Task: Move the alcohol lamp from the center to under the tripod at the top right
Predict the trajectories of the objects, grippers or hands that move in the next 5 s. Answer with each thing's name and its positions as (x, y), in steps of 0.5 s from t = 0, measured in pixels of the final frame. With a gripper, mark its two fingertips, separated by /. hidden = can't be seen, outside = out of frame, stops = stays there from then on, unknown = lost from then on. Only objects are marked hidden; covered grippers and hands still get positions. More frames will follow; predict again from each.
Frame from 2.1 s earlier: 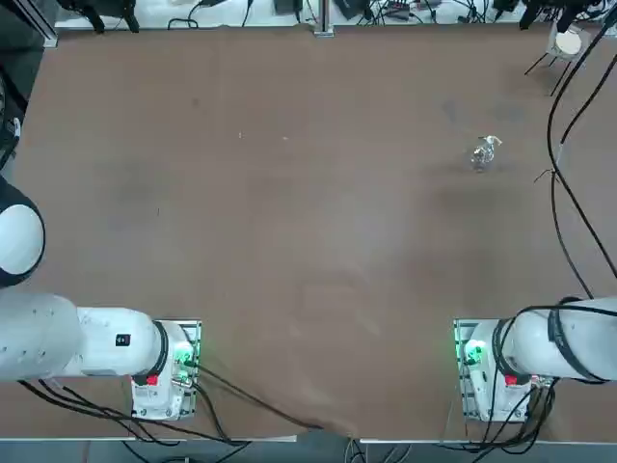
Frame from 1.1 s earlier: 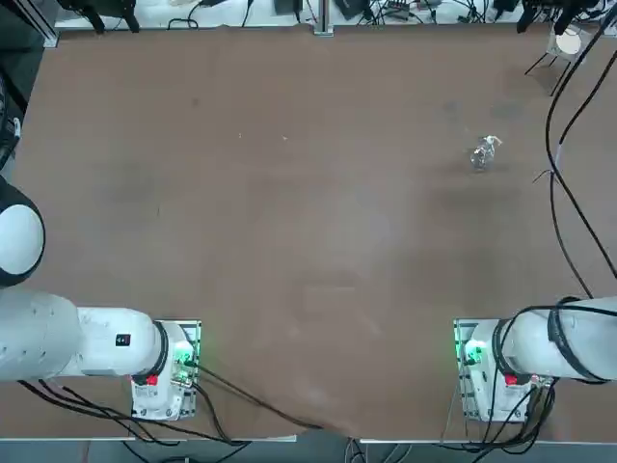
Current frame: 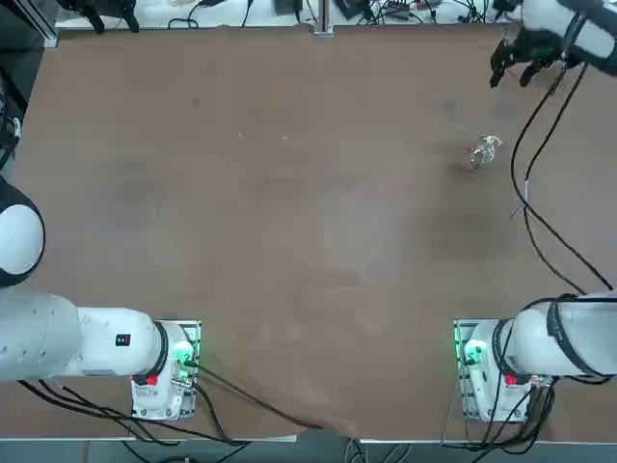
glass alcohol lamp: (484, 153) (484, 153) (484, 153) (484, 153) (483, 153) (487, 151) (492, 148) (497, 146) (548, 112) (559, 102) (544, 97)
right gripper: (493, 86)/(523, 85) (487, 116)/(513, 116) (476, 132)/(502, 132) (475, 137)/(500, 136) (474, 142)/(497, 140) (479, 142)/(500, 139) (487, 139)/(504, 136) (496, 136)/(509, 133) (546, 100)/(560, 103) (558, 91)/(574, 95) (544, 85)/(558, 91)

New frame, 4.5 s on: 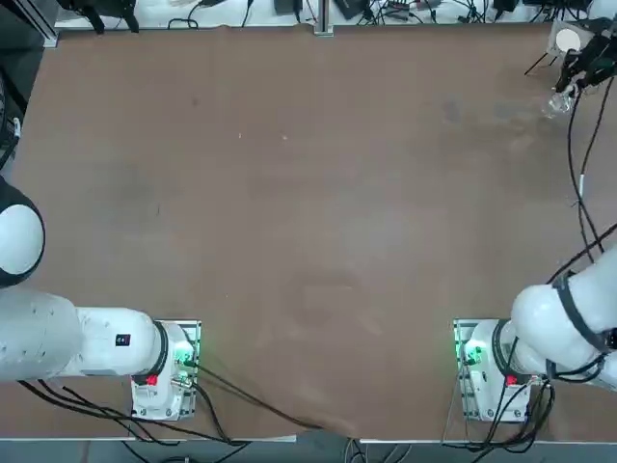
glass alcohol lamp: (559, 102) (544, 97) (541, 97) (538, 97) stops
right gripper: (558, 91)/(574, 95) (544, 85)/(558, 91) (537, 82)/(555, 89) (531, 78)/(552, 87) (524, 75)/(550, 86) (521, 77)/(544, 88) (518, 105)/(535, 115) (515, 110)/(527, 119) (514, 110)/(523, 118) (516, 110)/(524, 116) (519, 107)/(525, 113)

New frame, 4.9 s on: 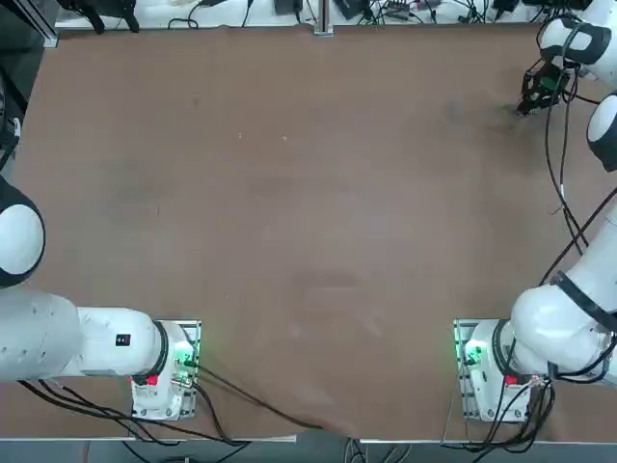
glass alcohol lamp: (533, 97) (536, 95) (540, 89) (542, 84) (544, 79) (545, 75) stops
right gripper: (518, 108)/(524, 114) (523, 104)/(528, 110) (526, 100)/(533, 106) (528, 95)/(534, 100) (529, 89)/(536, 94) (528, 86)/(535, 92) (528, 85)/(534, 91) (522, 84)/(530, 90) (510, 87)/(521, 93) (500, 65)/(525, 71) (507, 40)/(540, 46)

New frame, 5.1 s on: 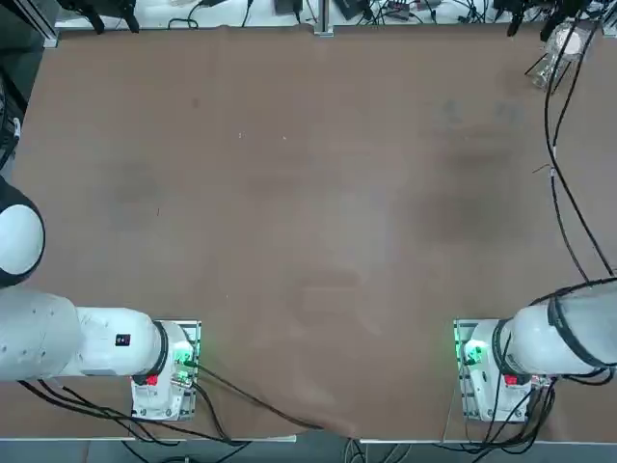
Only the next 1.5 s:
right gripper: (510, 35)/(544, 40) (514, 25)/(550, 29) (519, 21)/(555, 25) (523, 31)/(560, 36)

